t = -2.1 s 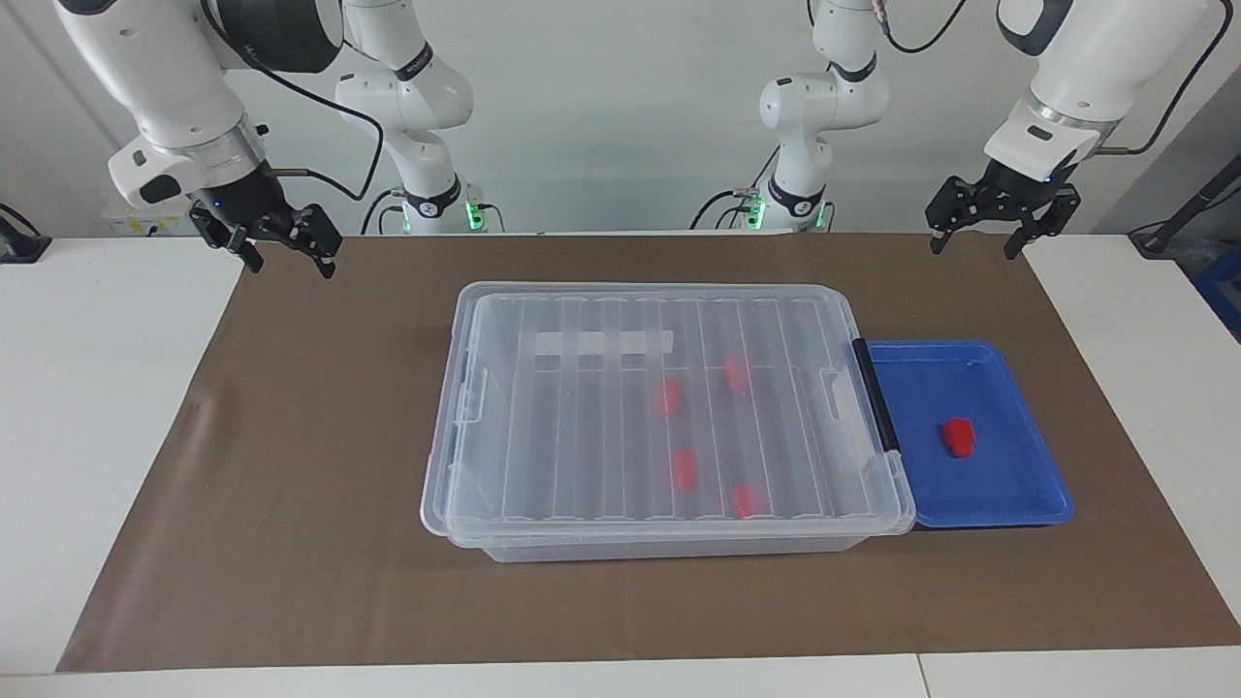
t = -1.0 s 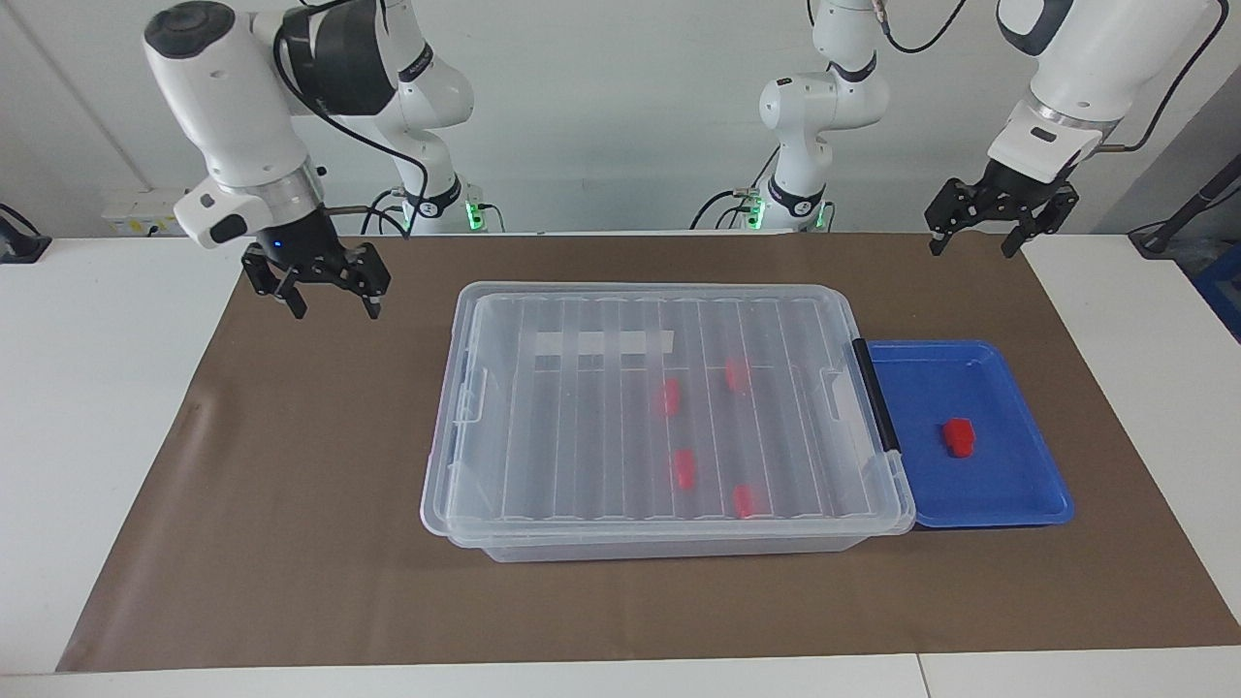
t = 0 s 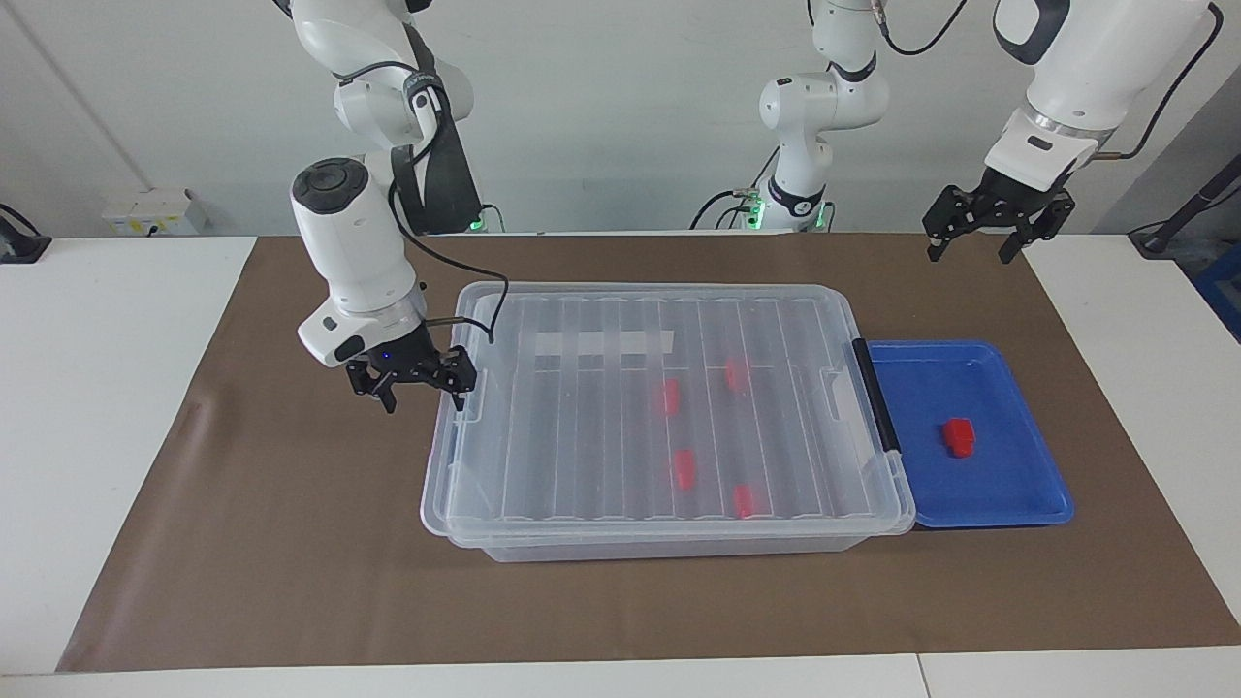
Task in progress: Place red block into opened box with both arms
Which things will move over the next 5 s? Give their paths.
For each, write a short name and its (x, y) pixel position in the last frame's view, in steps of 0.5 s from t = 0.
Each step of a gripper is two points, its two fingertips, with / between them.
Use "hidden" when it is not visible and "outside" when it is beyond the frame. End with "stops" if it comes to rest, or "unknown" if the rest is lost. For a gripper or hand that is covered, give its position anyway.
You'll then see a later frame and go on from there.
clear plastic lid: (661, 405) (650, 405) (615, 405) (586, 405) (568, 405) (555, 405) (541, 405) (525, 405) stops
red block: (958, 436) (958, 436) (958, 436) (958, 436) (958, 436) (958, 436) (958, 436) (962, 438) (976, 395) (920, 360) (835, 381)
robot's left gripper: (937, 256)/(1003, 257) (940, 276)/(1006, 276) (952, 306)/(1015, 303) (959, 362)/(1017, 357) (954, 407)/(1006, 400) (939, 435)/(989, 429) (941, 437)/(982, 434) (949, 438)/(967, 436) (960, 397)/(980, 395) (903, 359)/(921, 353) (813, 382)/(830, 374)
robot's right gripper: (394, 407)/(457, 406) (376, 404)/(439, 405) (344, 398)/(408, 401) (311, 397)/(376, 400) (298, 394)/(363, 398) (282, 391)/(348, 396) (265, 388)/(332, 394) (257, 384)/(324, 391) (246, 378)/(313, 386) (236, 373)/(303, 382) (226, 355)/(296, 365)

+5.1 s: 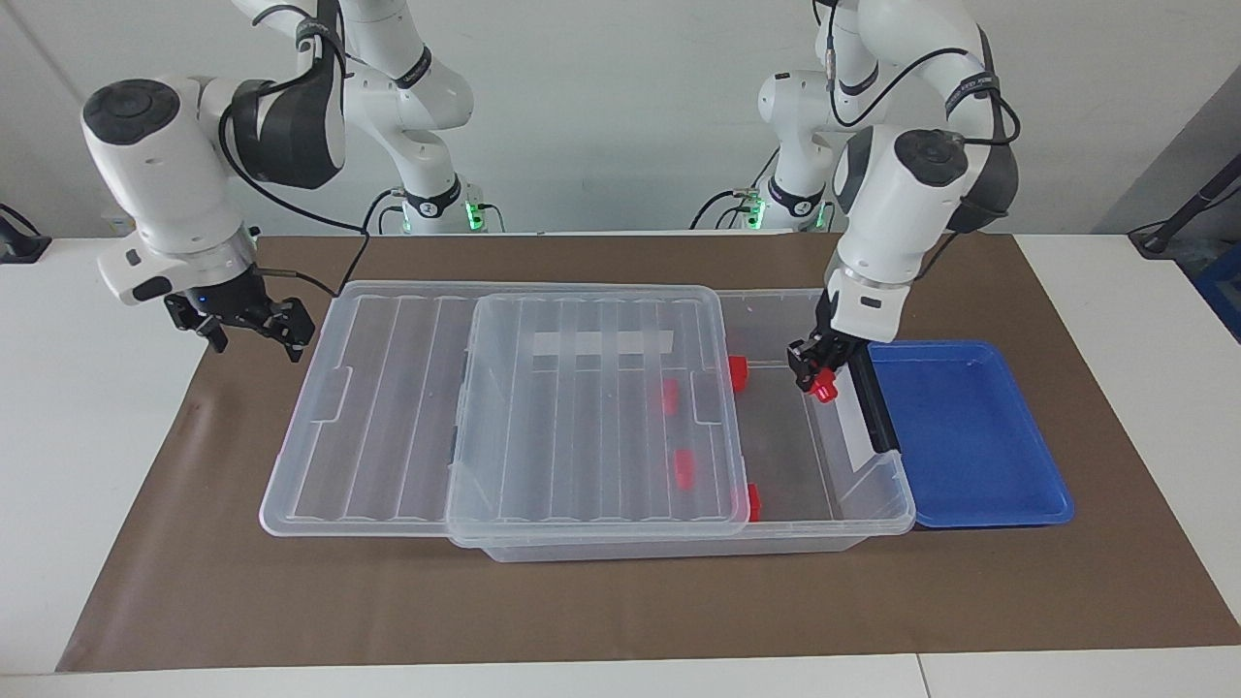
clear plastic lid: (516, 405) (516, 405) (516, 405) (516, 405) (516, 405) (516, 405) (516, 405) (516, 405) (516, 405) (520, 405) (565, 405)
red block: (822, 384) (783, 408) (777, 432) (773, 441) stops
robot's left gripper: (806, 386)/(823, 378) (769, 410)/(787, 404) (758, 438)/(776, 433) (761, 445)/(778, 440) (748, 446)/(794, 430) (768, 417)/(814, 395) (788, 386)/(834, 360) (852, 327)/(905, 303) (951, 280)/(1012, 269) stops
robot's right gripper: (224, 347)/(294, 357) (222, 281)/(292, 290) (232, 267)/(301, 277) (232, 267)/(301, 277) (231, 268)/(301, 277) (232, 268)/(301, 277) (244, 276)/(292, 282) (254, 311)/(255, 311) (278, 371)/(278, 371) (307, 402)/(307, 402) (345, 402)/(346, 402)

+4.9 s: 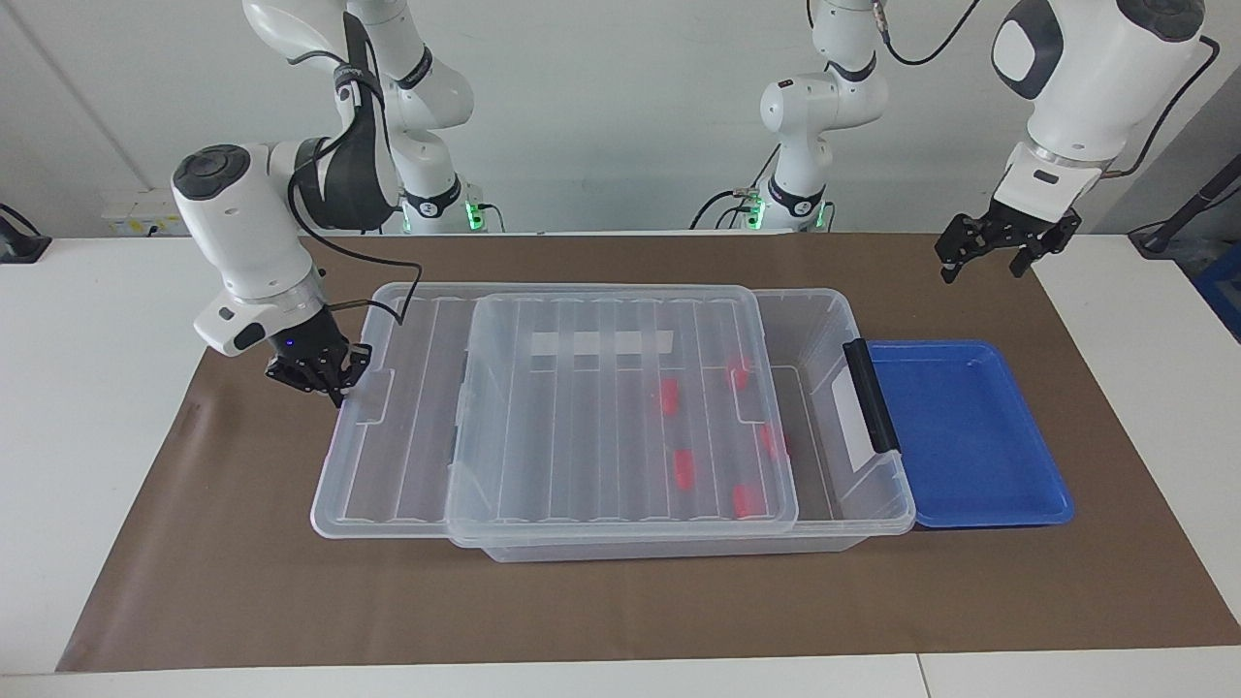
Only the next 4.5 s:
clear plastic lid: (560, 405) (591, 405) (613, 405) (634, 405) (648, 405) (657, 405) stops
robot's right gripper: (341, 402)/(341, 402) (378, 401)/(379, 401) (409, 397)/(410, 397) (423, 395)/(424, 395) (435, 393)/(435, 393) (441, 392)/(442, 392) (407, 395)/(425, 392) (302, 338)/(371, 339) (248, 265)/(315, 272) (251, 266)/(319, 272)

